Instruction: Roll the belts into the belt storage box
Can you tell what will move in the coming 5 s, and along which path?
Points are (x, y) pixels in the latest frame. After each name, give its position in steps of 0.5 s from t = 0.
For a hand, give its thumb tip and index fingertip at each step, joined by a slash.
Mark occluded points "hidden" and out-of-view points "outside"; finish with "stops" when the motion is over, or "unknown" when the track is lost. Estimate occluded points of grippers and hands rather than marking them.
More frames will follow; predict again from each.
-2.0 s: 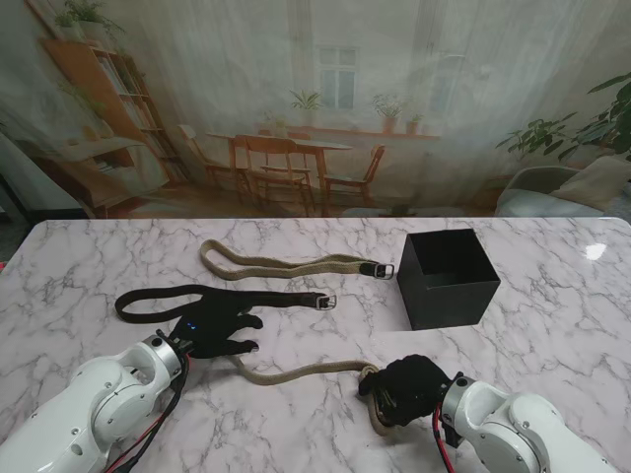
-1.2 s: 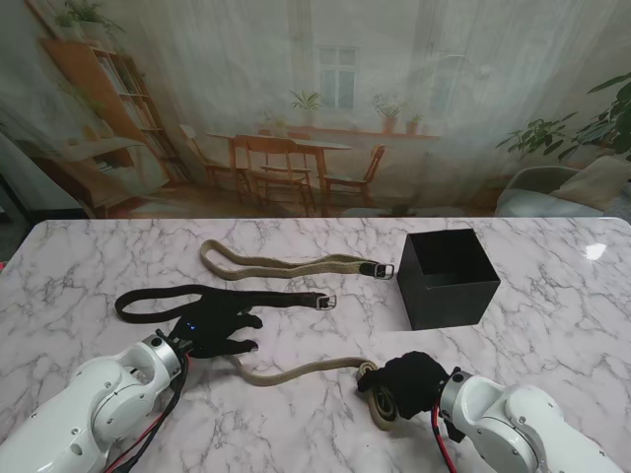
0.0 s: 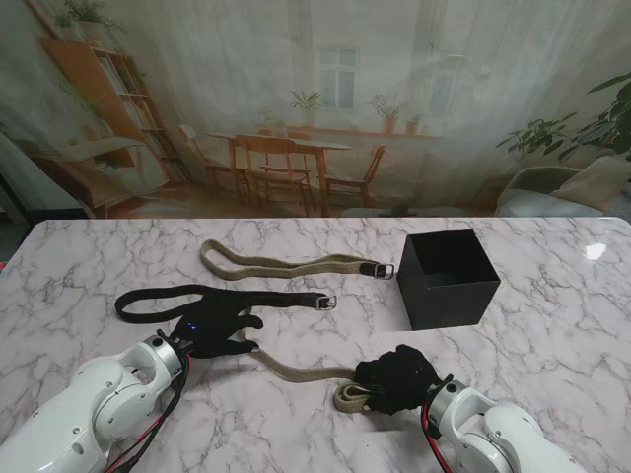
tan woven belt: (333, 380) (333, 378) (338, 375) (343, 376) (345, 377) (345, 377) (351, 380) (359, 381) (361, 382) (366, 386) (367, 392)
right robot hand: (368, 405)/(358, 379) (363, 397)/(339, 378) (365, 391)/(340, 376) (375, 406)/(354, 395) (382, 410)/(354, 395) (383, 407)/(355, 395) (378, 411)/(358, 395) (369, 410)/(360, 384) (362, 399)/(350, 379) (363, 401)/(345, 387) (370, 412)/(349, 390)

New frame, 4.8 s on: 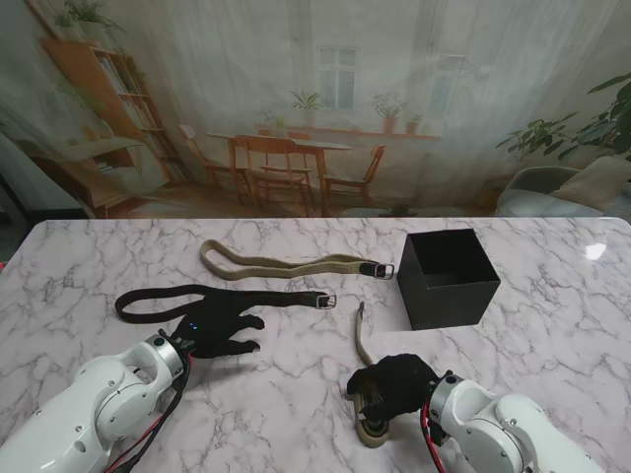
tan woven belt: (369, 392) (365, 392) (364, 399) (363, 396) (362, 393) (364, 393) (368, 392) (378, 392) (386, 394) (395, 392) (408, 389)
right robot hand: (367, 414)/(350, 391) (374, 410)/(347, 388) (374, 412)/(356, 386) (366, 409)/(358, 378) (362, 407)/(348, 371) (362, 406)/(342, 362) (366, 404)/(359, 367) (375, 394)/(370, 368) (380, 380)/(374, 367) (385, 382)/(378, 371) (395, 385)/(386, 377)

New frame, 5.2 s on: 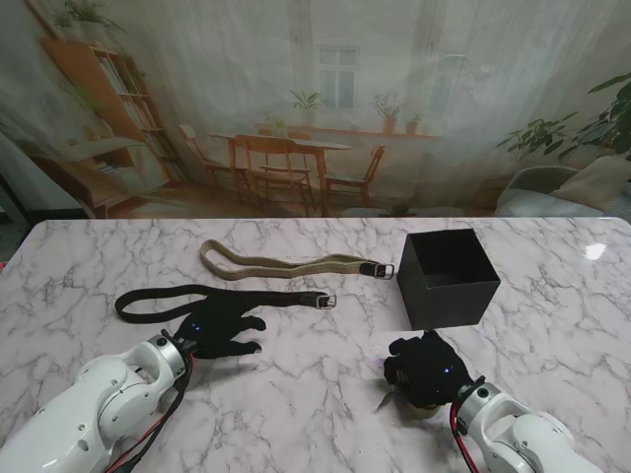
tan woven belt: (414, 387) (417, 386) (416, 384) (417, 382) (418, 382) (415, 384) (406, 386) (399, 387) (392, 388) (385, 386) (393, 385)
right robot hand: (399, 386)/(389, 379) (399, 390)/(396, 376) (396, 385)/(387, 359) (415, 384)/(383, 348) (438, 384)/(391, 345) (436, 382)/(389, 345) (426, 378)/(386, 349) (419, 378)/(381, 351) (413, 378)/(370, 354) (408, 377)/(383, 354) (419, 383)/(401, 355)

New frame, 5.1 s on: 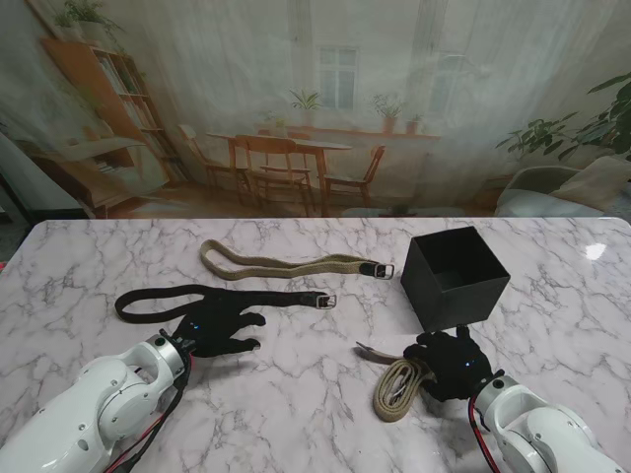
tan woven belt: (396, 385) (385, 392) (377, 396) (372, 398) (367, 400) (363, 400) (360, 403) (358, 400) (358, 398) (363, 387) (385, 353)
left robot hand: (259, 347)/(264, 323) (281, 365)/(294, 332) (297, 371)/(311, 340) (311, 369)/(322, 348) (325, 367)/(332, 355) (322, 370)/(327, 361) (322, 385)/(327, 377) (328, 395)/(331, 385) (302, 384)/(307, 365) (267, 354)/(270, 331) (245, 330)/(246, 308)
right robot hand: (423, 384)/(405, 356) (412, 391)/(393, 361) (404, 394)/(385, 363) (399, 395)/(380, 364) (393, 396)/(375, 364) (391, 398)/(365, 353) (385, 410)/(354, 365) (376, 407)/(357, 371) (373, 407)/(361, 372) (377, 400)/(372, 364) (397, 370)/(397, 332)

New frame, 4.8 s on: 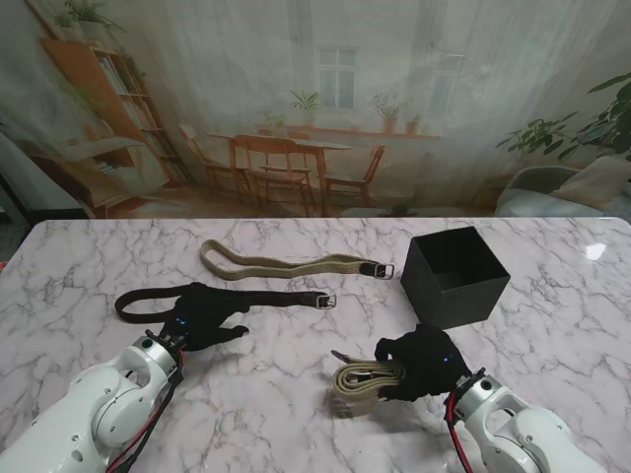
tan woven belt: (368, 377) (410, 317) (451, 264) (472, 253) (469, 260) (462, 262) (456, 267) (455, 271) (454, 276) (454, 279) (454, 281)
left robot hand: (247, 331)/(247, 309) (241, 329)/(243, 307) (236, 328)/(240, 305) (237, 328)/(240, 305) (237, 328)/(240, 305) (237, 328)/(240, 305) (236, 328)/(240, 305) (232, 327)/(235, 304) (228, 325)/(231, 303) (214, 325)/(217, 301) (165, 331)/(172, 295)
right robot hand: (381, 394)/(380, 357) (422, 333)/(422, 295) (462, 280)/(461, 241) (481, 268)/(475, 229) (476, 273)/(467, 236) (471, 274)/(457, 241) (467, 275)/(452, 243) (447, 288)/(437, 252) (426, 301)/(422, 261) (410, 313)/(410, 270) (407, 320)/(407, 278)

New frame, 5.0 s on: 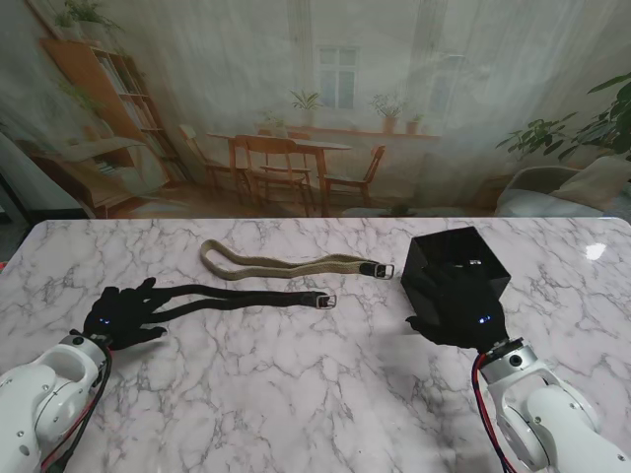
black belt: (221, 302) (221, 302) (220, 305) (217, 308) (214, 312) (214, 315) (225, 316) (240, 317) (262, 319) stops
left robot hand: (166, 331)/(173, 296) (158, 322)/(162, 283) (154, 322)/(154, 294) (146, 318)/(149, 298) (141, 318)/(146, 307) (139, 317)/(147, 313) (153, 314)/(162, 312) (176, 312)/(184, 309) (214, 310)/(220, 301) (214, 310)/(220, 301) (207, 312)/(212, 302)
right robot hand: (407, 320)/(407, 278) (404, 321)/(405, 281) (404, 321)/(405, 281) (401, 325)/(400, 285) (397, 330)/(394, 290) (385, 339)/(379, 299) (337, 369)/(324, 325) (300, 391)/(285, 344) (278, 401)/(270, 356) (271, 405)/(261, 359) (266, 411)/(247, 360)

